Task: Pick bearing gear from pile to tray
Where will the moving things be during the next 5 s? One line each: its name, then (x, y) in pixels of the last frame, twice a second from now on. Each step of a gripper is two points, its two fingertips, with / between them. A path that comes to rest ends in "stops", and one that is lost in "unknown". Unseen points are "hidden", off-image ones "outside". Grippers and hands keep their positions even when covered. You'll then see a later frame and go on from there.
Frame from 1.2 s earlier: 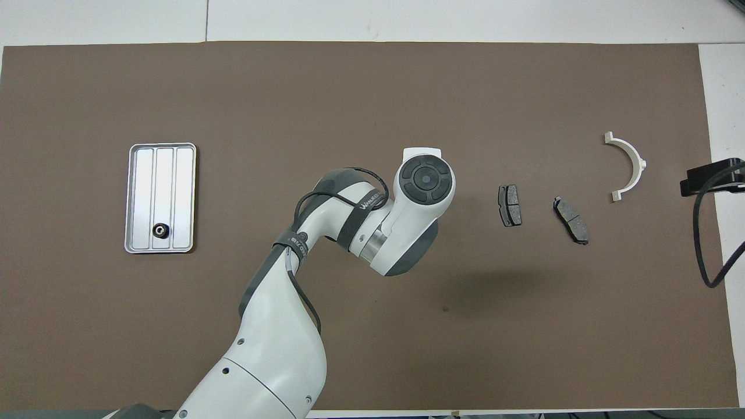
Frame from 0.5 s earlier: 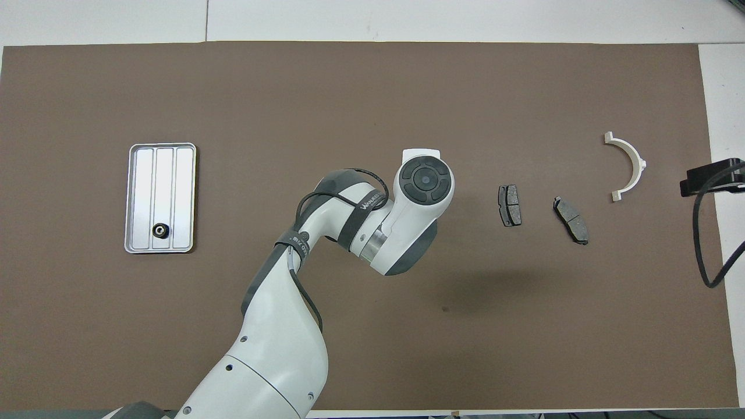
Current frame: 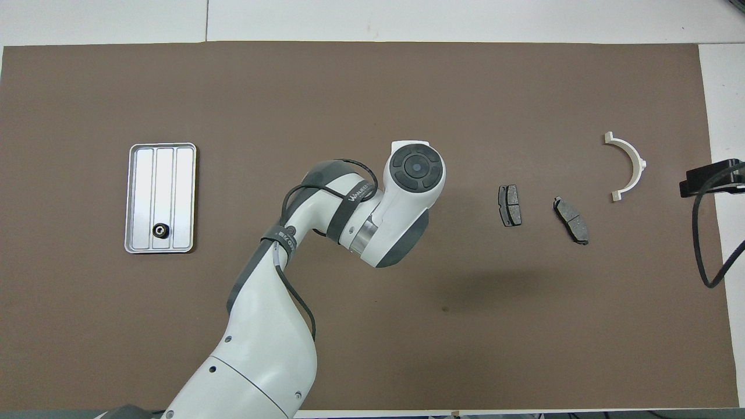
robot's left gripper: (408, 205)/(401, 212) (326, 198)/(317, 205) (197, 195)/(187, 200) (161, 190)/(152, 194) (161, 183)/(151, 187) (162, 179)/(152, 183) (158, 180)/(149, 184) (160, 179)/(149, 184) (155, 163)/(118, 180) (102, 178)/(54, 200) (66, 211)/(11, 233)

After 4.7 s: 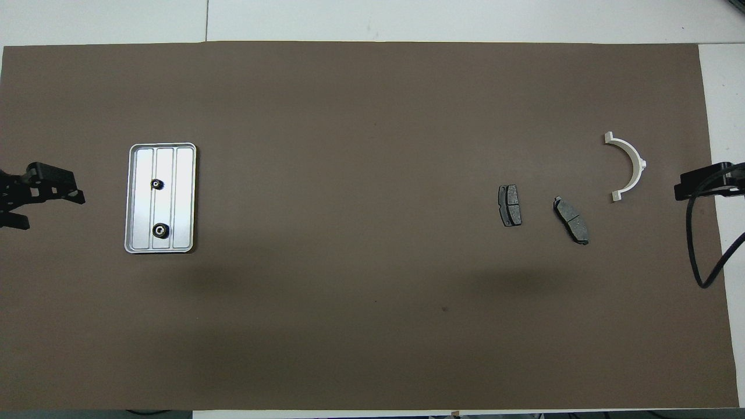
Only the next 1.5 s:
robot's left gripper: (73, 199)/(20, 223) (72, 211)/(16, 229) (83, 191)/(28, 206) (80, 190)/(24, 204)

